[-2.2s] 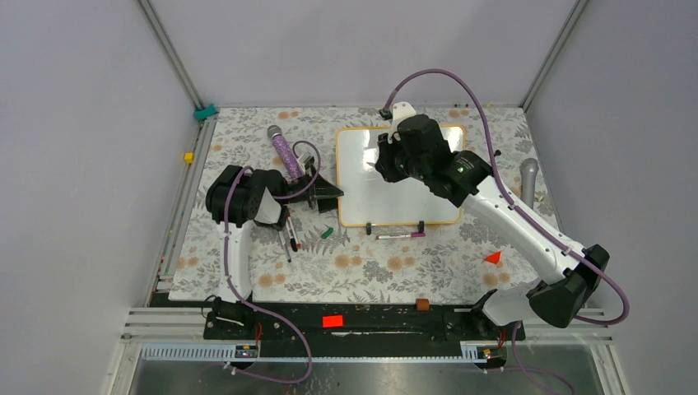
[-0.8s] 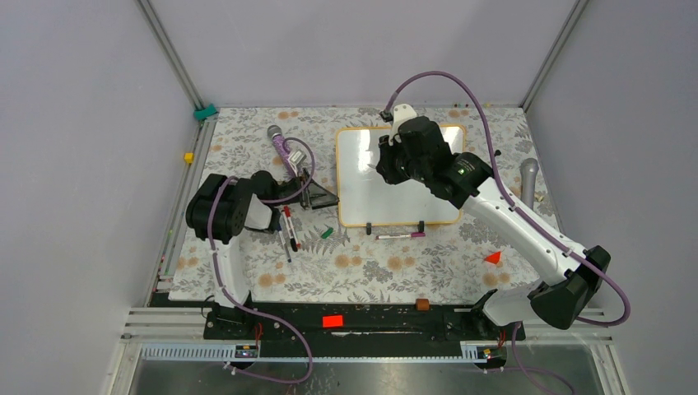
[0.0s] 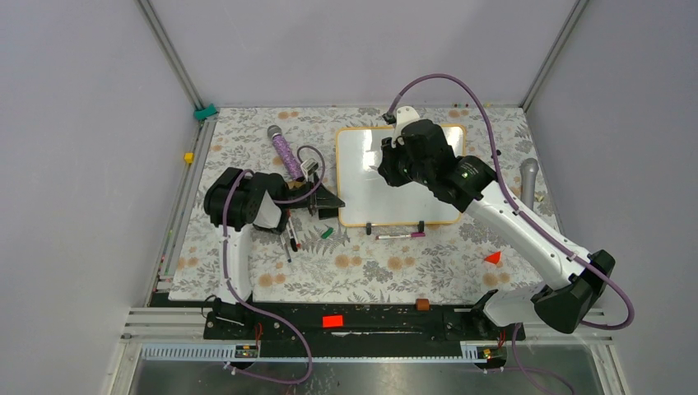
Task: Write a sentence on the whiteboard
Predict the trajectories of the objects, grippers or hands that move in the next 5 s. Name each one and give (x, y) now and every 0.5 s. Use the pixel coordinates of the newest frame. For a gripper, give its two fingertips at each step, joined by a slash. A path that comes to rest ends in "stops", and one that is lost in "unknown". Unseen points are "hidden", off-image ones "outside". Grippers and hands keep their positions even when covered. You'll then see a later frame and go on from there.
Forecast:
uncapped green marker: (387, 171) (387, 171) (386, 171) (384, 171) (383, 171) (383, 167) (388, 164) (397, 172) (395, 170) (403, 165) (412, 161)
robot's right gripper: (381, 169)/(383, 168) (380, 170)/(383, 169) (380, 170)/(383, 169) (377, 169)/(379, 169) (376, 169)/(378, 168) (373, 166)/(376, 166) (376, 151)/(378, 152) (389, 165)/(392, 166) (388, 164)/(389, 165) (402, 154)/(403, 155) (407, 158)/(408, 160)

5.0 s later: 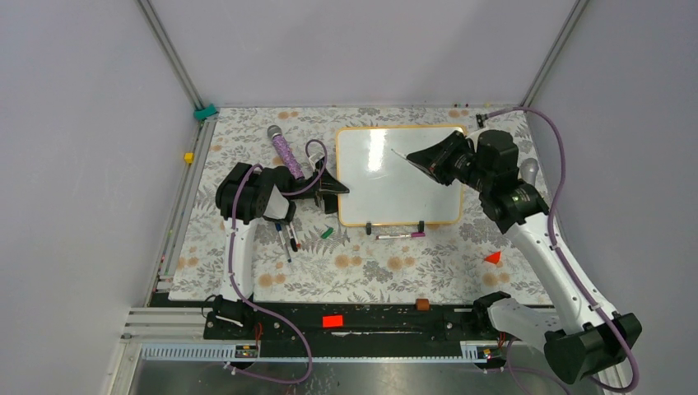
uncapped green marker: (412, 160) (432, 172) (432, 170) (417, 165) (399, 159) (398, 155) stops
robot's right gripper: (409, 157)/(410, 158) (428, 166)/(430, 168) (427, 166)/(429, 168) (409, 164)/(411, 165) (389, 159)/(392, 159) (390, 151)/(392, 151) stops

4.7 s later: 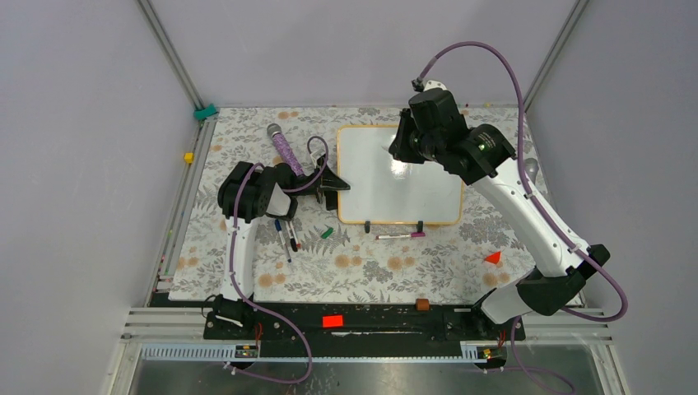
uncapped green marker: (400, 152) (387, 149) (362, 145) (354, 143) (348, 147) (346, 145) (347, 144) (345, 148) (345, 147) stops
robot's right gripper: (392, 149)/(394, 149) (382, 144)/(384, 144) (357, 139)/(360, 139) (352, 138)/(355, 137) (344, 143)/(347, 143) (343, 140)/(345, 139) (346, 140)/(348, 140) (346, 142)/(348, 142) (347, 141)/(349, 140) (349, 138)/(351, 138) (351, 137)/(354, 136)

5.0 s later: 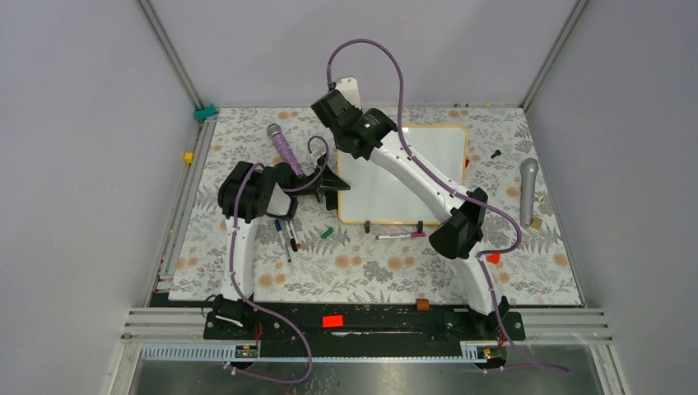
uncapped green marker: (348, 142) (348, 142) (348, 144) (348, 147) (349, 149) (354, 150) (360, 149) (372, 150) (382, 150) (385, 148) (388, 146)
robot's left gripper: (352, 203)/(351, 187) (352, 203)/(351, 187) (352, 203)/(351, 187) (352, 203)/(351, 187) (352, 203)/(351, 187) (352, 203)/(351, 187) (352, 202)/(350, 186) (351, 201)/(350, 186) (349, 202)/(347, 192) (342, 200)/(341, 192) (321, 192)/(320, 183)
robot's right gripper: (351, 137)/(354, 136) (351, 137)/(353, 136) (347, 139)/(350, 139) (348, 145)/(351, 144) (354, 149)/(356, 148) (347, 153)/(349, 153) (353, 142)/(356, 141) (367, 147)/(369, 146) (376, 145)/(378, 144) (380, 144)/(382, 143) (384, 142)/(386, 141)

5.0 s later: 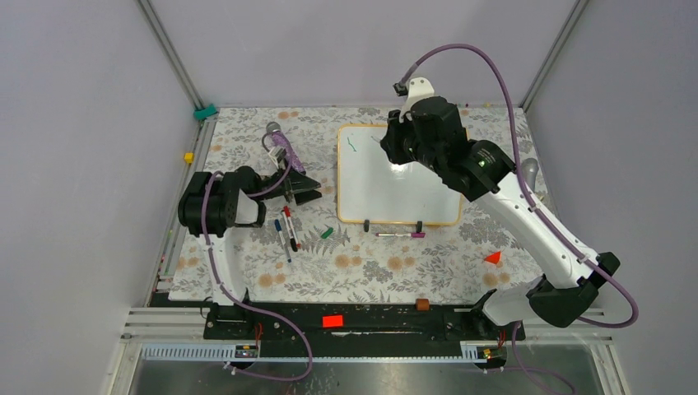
uncapped green marker: (388, 146) (390, 146) (392, 150) (397, 154) (409, 162) (418, 176) (420, 180) (418, 182) (412, 179) (408, 180) (405, 181)
robot's left gripper: (322, 193)/(321, 184) (299, 173)/(315, 177) (281, 219)/(300, 206) (282, 207)/(299, 197) (303, 185)/(313, 179) (322, 175)/(327, 176) (330, 176)/(337, 177) (341, 180)/(349, 183) (348, 187)/(349, 191) (353, 195)/(353, 196) (348, 201)/(348, 201)
robot's right gripper: (384, 142)/(386, 141) (385, 141)/(388, 140) (387, 146)/(389, 146) (389, 147)/(391, 146) (406, 161)/(409, 160) (417, 173)/(419, 172) (418, 175)/(420, 175) (415, 177)/(417, 176) (409, 175)/(411, 175) stops

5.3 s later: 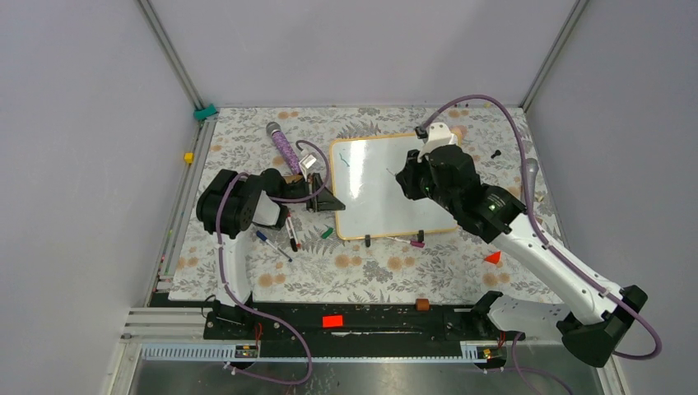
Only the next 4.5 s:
uncapped green marker: (402, 181) (374, 169) (359, 163) (355, 161) (350, 160) (348, 158) (347, 157) (346, 157) (345, 160) (346, 163)
robot's right gripper: (398, 176)/(401, 175) (363, 166)/(365, 165) (351, 153)/(353, 152) (352, 156)/(354, 155) (351, 154)/(353, 153) (349, 153)/(351, 152) (350, 152)/(352, 152) (347, 153)/(350, 152) (345, 156)/(347, 155) (345, 160)/(347, 159)

